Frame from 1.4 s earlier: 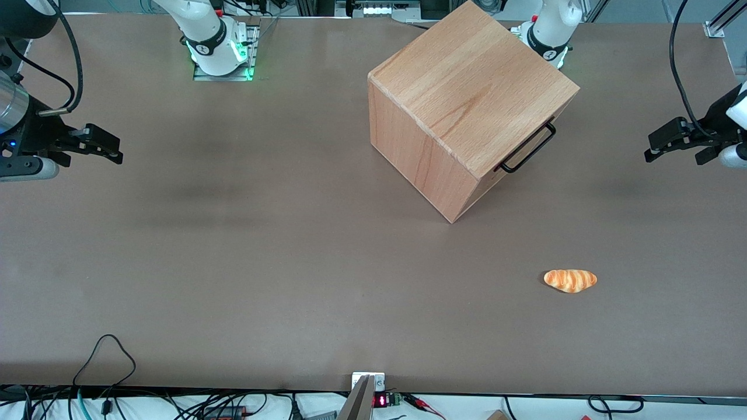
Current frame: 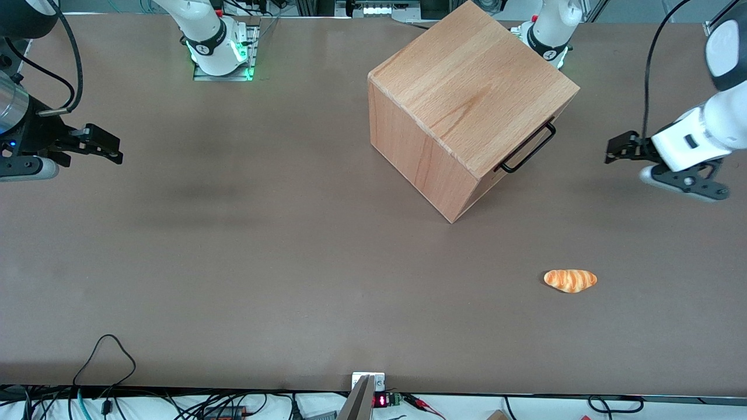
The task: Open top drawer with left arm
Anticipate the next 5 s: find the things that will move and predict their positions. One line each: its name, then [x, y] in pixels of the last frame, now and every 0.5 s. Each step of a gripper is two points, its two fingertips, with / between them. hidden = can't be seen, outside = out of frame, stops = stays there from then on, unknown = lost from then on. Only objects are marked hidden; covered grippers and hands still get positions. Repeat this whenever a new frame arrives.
wooden top drawer with black handle: [468, 110] [468, 110] [468, 110] [468, 110] [468, 110] [469, 111] [484, 123] [513, 148] [536, 167] stops
gripper: [609, 159]/[650, 171] [562, 152]/[594, 172] [543, 149]/[569, 173] [535, 146]/[560, 172] [529, 148]/[553, 173] [525, 154]/[549, 179] [536, 170]/[561, 195] [571, 200]/[604, 220] [601, 217]/[638, 234] [604, 215]/[641, 232] [636, 198]/[677, 215]

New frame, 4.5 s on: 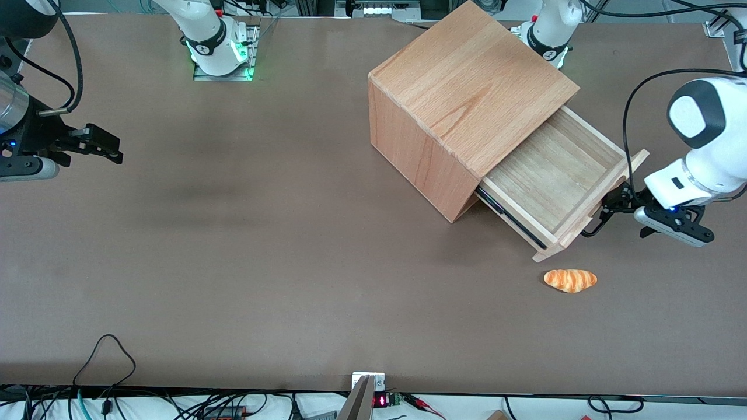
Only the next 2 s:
gripper: [604, 216]/[640, 232] [635, 198]/[676, 216] [660, 173]/[706, 184] [665, 161]/[711, 169] [676, 159]/[726, 165]

